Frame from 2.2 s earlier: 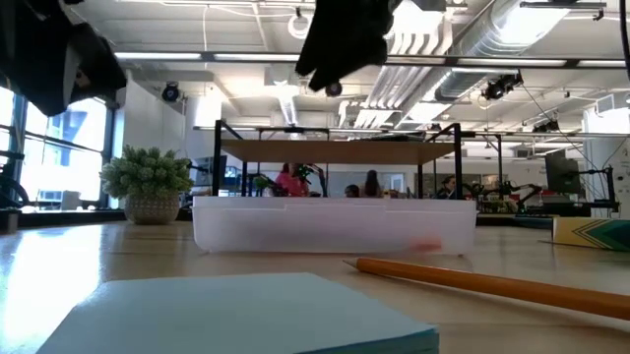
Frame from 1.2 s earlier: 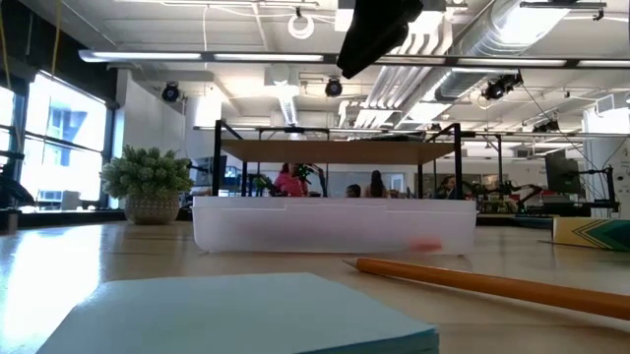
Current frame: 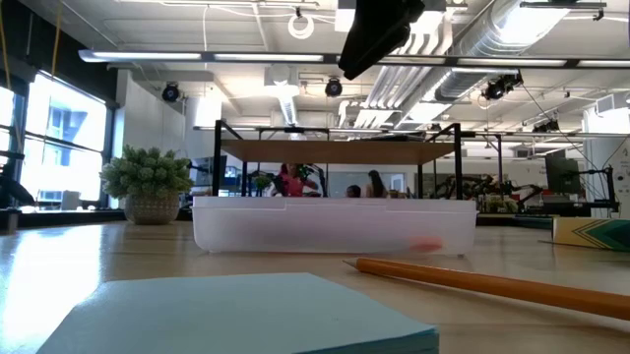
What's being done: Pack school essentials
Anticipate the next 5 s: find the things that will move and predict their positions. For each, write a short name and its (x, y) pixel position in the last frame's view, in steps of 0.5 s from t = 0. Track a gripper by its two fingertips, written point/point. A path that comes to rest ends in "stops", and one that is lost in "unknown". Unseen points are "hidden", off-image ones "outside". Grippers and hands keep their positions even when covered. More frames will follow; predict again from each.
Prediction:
small green school supply item: hidden hidden hidden (48, 197) (138, 179) (228, 161) (286, 182) (294, 236) stops
robot's left gripper: outside outside outside (123, 193)/(126, 191) (279, 103)/(283, 98) (285, 151)/(288, 149) (284, 150)/(291, 139) (261, 110)/(262, 93) (196, 91)/(195, 77) (159, 109)/(159, 92) (164, 107)/(164, 90)
robot's right gripper: (342, 71)/(348, 80) (346, 74)/(352, 82) (346, 75)/(352, 83) (352, 50)/(358, 61) (367, 31)/(373, 45) (379, 40)/(384, 52) (403, 26)/(408, 44) (426, 17)/(434, 44) (459, 79)/(467, 104) (495, 161)/(498, 183) (560, 267)/(550, 267)

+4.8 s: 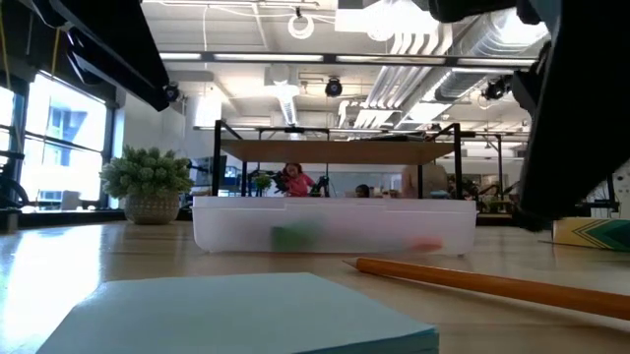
orange pencil with pink eraser: (514, 289) (514, 289) (518, 283) (503, 234) (488, 185) (418, 151) (359, 165) (358, 204) (352, 241) stops
robot's left gripper: (164, 107)/(164, 90) (164, 107)/(164, 90) (162, 107)/(161, 90) (158, 108)/(155, 91) (137, 110)/(127, 90) (104, 103)/(84, 79) (98, 101)/(73, 76) (100, 101)/(76, 77) (100, 101)/(76, 77) (97, 101)/(73, 76) (101, 101)/(78, 77)
robot's right gripper: (527, 206)/(524, 222) (614, 327)/(595, 310) (625, 328)/(622, 325) outside (528, 216)/(528, 216) (371, 139)/(371, 139) (336, 167)/(336, 167) (336, 184)/(339, 184) (330, 161)/(337, 160) (396, 116)/(398, 110) (486, 106)/(492, 104)

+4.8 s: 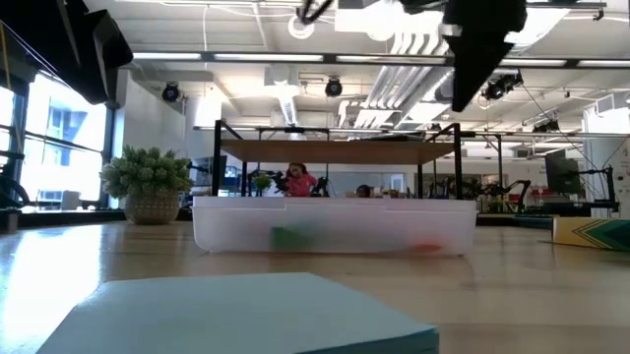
yellow and green crayon box: (602, 234) (602, 234) (602, 234) (602, 234) (602, 234) (602, 234) (602, 234) (603, 234) (603, 231) (567, 174) (442, 93)
robot's left gripper: (98, 101)/(74, 76) (124, 105)/(108, 83) (137, 105)/(125, 84) (164, 69)/(154, 36) (190, 25)/outside (195, 18)/outside stops
robot's right gripper: (455, 112)/(458, 107) (515, 90)/(523, 92) (542, 78)/(554, 83) (596, 141)/(612, 144) outside (624, 183)/outside (605, 220)/outside (618, 247)/outside (628, 247)/outside (567, 182)/(595, 196) (433, 93)/(448, 119)

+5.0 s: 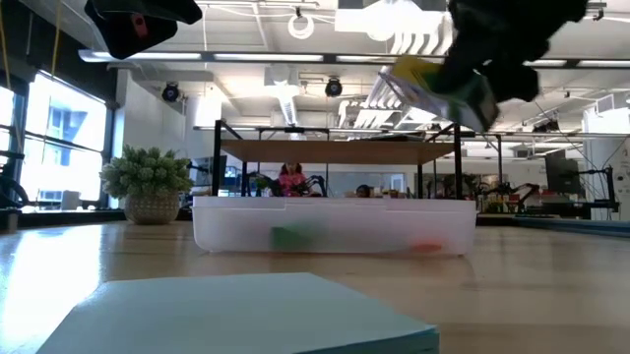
yellow and green crayon box: (442, 93) (383, 81) (383, 124) (384, 167) (383, 167) (383, 167) (384, 171) (387, 187) (385, 198) (384, 206) (384, 206)
robot's left gripper: (195, 18)/outside (197, 15)/outside (198, 13)/outside (199, 13)/outside (199, 13)/outside (198, 13)/outside (198, 12)/outside (199, 12)/outside (200, 9)/outside outside outside
robot's right gripper: (433, 93)/(448, 119) (376, 89)/(382, 113) (387, 172)/(383, 182) (388, 180)/(384, 189) (388, 179)/(381, 188) (389, 179)/(380, 187) (390, 181)/(380, 187) (397, 183)/(381, 190) (378, 135)/(370, 154) outside/(362, 62) (424, 18)/(418, 86)

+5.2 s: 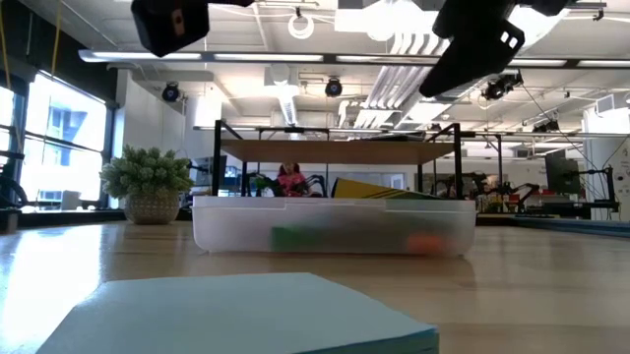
robot's left gripper: (250, 3)/outside outside outside outside outside outside outside outside outside outside (326, 128)/(123, 124)
robot's right gripper: (434, 34)/(425, 94) (454, 67)/(440, 109) (455, 68)/(440, 107) (425, 38)/(436, 85) (407, 50)/(427, 92) (406, 50)/(427, 93) (406, 50)/(427, 93) (412, 50)/(430, 95) (414, 53)/(431, 96) (419, 54)/(435, 98) (425, 60)/(439, 102)

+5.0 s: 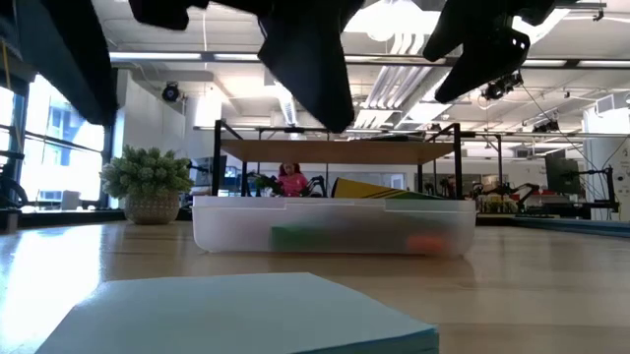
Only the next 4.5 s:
robot's left gripper: (326, 128)/(123, 124) (310, 186)/(93, 206) (264, 178)/outside (314, 187)/(91, 169) (338, 179)/(167, 193) (371, 157)/(231, 158) (372, 158)/(241, 154) (376, 153)/(292, 177) (371, 153)/(228, 167) (334, 167)/(106, 163)

